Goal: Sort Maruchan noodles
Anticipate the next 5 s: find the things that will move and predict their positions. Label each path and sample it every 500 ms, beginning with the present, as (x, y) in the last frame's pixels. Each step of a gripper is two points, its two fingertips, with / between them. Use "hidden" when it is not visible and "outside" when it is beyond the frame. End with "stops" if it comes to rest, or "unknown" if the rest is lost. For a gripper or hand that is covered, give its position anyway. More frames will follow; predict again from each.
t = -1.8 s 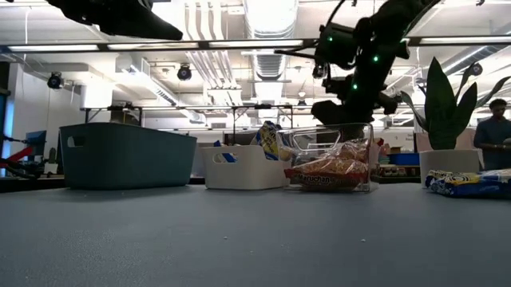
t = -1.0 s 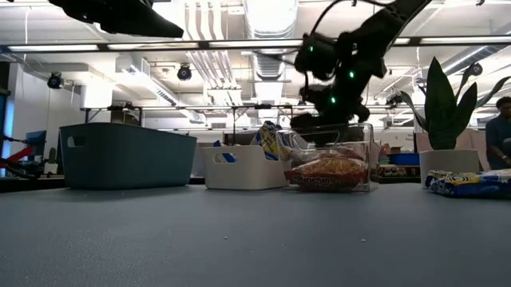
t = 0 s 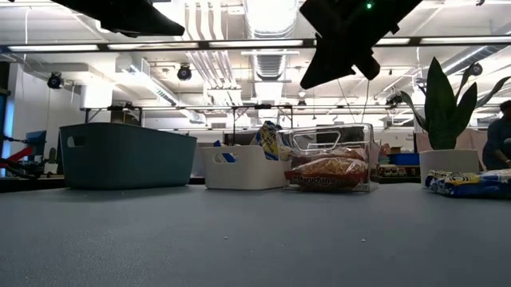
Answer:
blue and yellow ramen packet: (476, 183) (476, 183) (476, 183) (457, 184) (439, 186) (411, 188) (380, 190) (351, 191) (323, 193) (317, 193) (317, 193)
robot's left gripper: (183, 32)/(183, 32) (185, 26)/(185, 26) (187, 18)/(187, 18) (189, 13)/(189, 13) (189, 13)/(189, 13) (189, 12)/(189, 12) (189, 12)/(189, 12) (191, 11)/(191, 11) (208, 58)/(208, 58) (238, 92)/(238, 92) (268, 157)/(268, 157)
robot's right gripper: (302, 88)/(302, 88) (393, 140)/(393, 140) (458, 168)/(458, 168) (431, 177)/(431, 177) (367, 102)/(367, 102) (420, 177)/(420, 177) (362, 175)/(362, 175) (324, 119)/(324, 119) (405, 138)/(405, 138) (398, 148)/(407, 157) (379, 160)/(404, 187)

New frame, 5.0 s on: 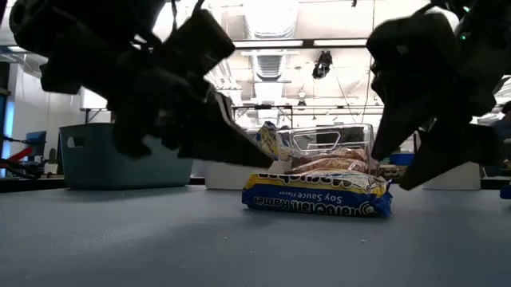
blue and yellow ramen packet: (317, 193) (316, 190) (315, 187) (312, 181) (311, 176) (300, 151) (281, 114) (278, 113) (286, 136) (292, 157) (291, 169)
robot's left gripper: (268, 157)/(268, 157) (264, 186)/(264, 186) (253, 200)/(253, 200) (250, 204)/(250, 204) (249, 203)/(249, 203) (235, 159)/(235, 159) (203, 74)/(202, 73) (206, 81)/(199, 67) (248, 94)/(246, 83) (245, 95)/(245, 94) (243, 101)/(242, 98)
robot's right gripper: (379, 160)/(404, 187) (369, 157)/(396, 189) (359, 155)/(387, 189) (326, 151)/(348, 194) (326, 164)/(337, 187) (319, 143)/(325, 157) (297, 113)/(301, 121) (285, 93)/(286, 97) (286, 93)/(285, 96) (286, 95)/(286, 98) (293, 112)/(293, 114)

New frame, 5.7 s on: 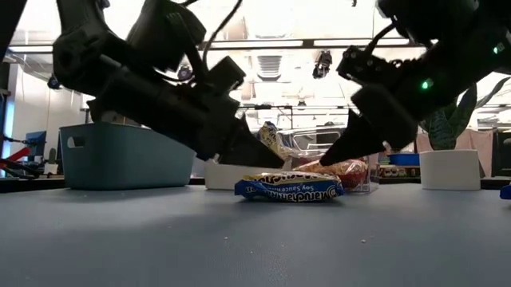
blue and yellow ramen packet: (289, 187) (292, 187) (293, 194) (295, 194) (288, 179) (287, 176) (286, 173) (286, 171) (288, 170) (291, 166) (292, 159)
robot's left gripper: (274, 159)/(278, 160) (275, 177)/(277, 177) (265, 138)/(262, 134) (251, 179)/(249, 178) (237, 194)/(235, 194) (238, 193)/(236, 194) (239, 192)/(238, 192) (242, 188)/(240, 188) (244, 169)/(242, 168) (234, 149)/(234, 146) (226, 116)/(214, 96)
robot's right gripper: (322, 164)/(322, 164) (318, 169)/(318, 169) (320, 167)/(320, 167) (353, 137)/(353, 143) (397, 163)/(416, 201) (338, 150)/(364, 188) (293, 143)/(313, 179) (297, 149)/(311, 174) (297, 149)/(308, 169) (304, 155)/(309, 169) (310, 156)/(308, 157)

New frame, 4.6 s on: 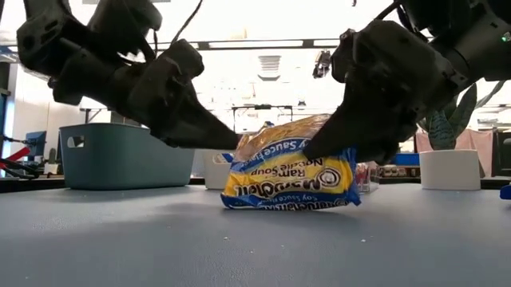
blue and yellow ramen packet: (291, 165) (291, 159) (287, 156) (281, 138) (267, 95) (246, 81) (242, 106) (249, 132) (242, 146) (239, 160) (239, 160)
robot's left gripper: (234, 145)/(234, 139) (229, 112)/(218, 91) (258, 141)/(251, 123) (256, 136)/(254, 131) (245, 101)/(243, 95) (225, 75)/(227, 72) (234, 94)/(237, 92) (239, 123)/(242, 122) (233, 126)/(238, 126) (230, 91)/(238, 87) (206, 56)/(210, 57)
robot's right gripper: (306, 156)/(310, 167) (304, 149)/(303, 150) (300, 143)/(298, 142) (299, 130)/(298, 133) (302, 57)/(302, 69) (307, 26)/(310, 32) (311, 58)/(317, 59) (310, 35)/(315, 41) (307, 30)/(312, 37) (306, 30)/(312, 40) (272, 53)/(282, 59)

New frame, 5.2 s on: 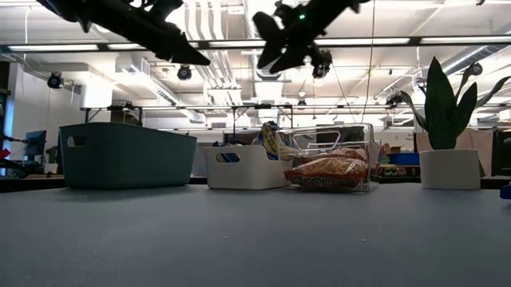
robot's left gripper: (204, 61)/(208, 63) (187, 64)/(191, 67) (175, 59)/(178, 61) (174, 62)/(178, 64) (174, 62)/(178, 64) (175, 61)/(178, 63) (175, 60)/(178, 62) (175, 59)/(179, 61) (175, 59)/(179, 61) (175, 61)/(179, 62) (178, 64)/(182, 66)
robot's right gripper: (259, 67)/(269, 71) (238, 91)/(248, 93) (227, 111)/(239, 113) (229, 128)/(241, 130) (234, 142)/(247, 142) (238, 143)/(251, 143) (242, 145)/(247, 145) (241, 130)/(241, 130) (259, 117)/(259, 117) (263, 121)/(274, 122) (269, 127)/(284, 127)

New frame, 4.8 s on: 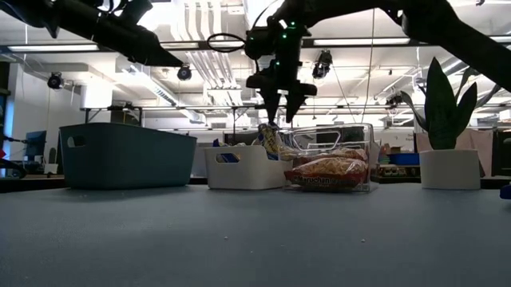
blue and yellow ramen packet: (272, 147) (272, 148) (271, 148) (270, 145) (273, 147) (272, 148) (271, 149) (270, 149) (267, 146) (265, 139) (264, 134)
robot's right gripper: (272, 121)/(288, 122) (267, 141)/(279, 140) (271, 140)/(273, 139) (273, 134)/(275, 133) (277, 133)/(279, 132) (270, 127)/(276, 125) (281, 133)/(289, 133) (274, 148)/(284, 146) (275, 141)/(276, 140) (266, 127)/(266, 127) (275, 120)/(275, 120)

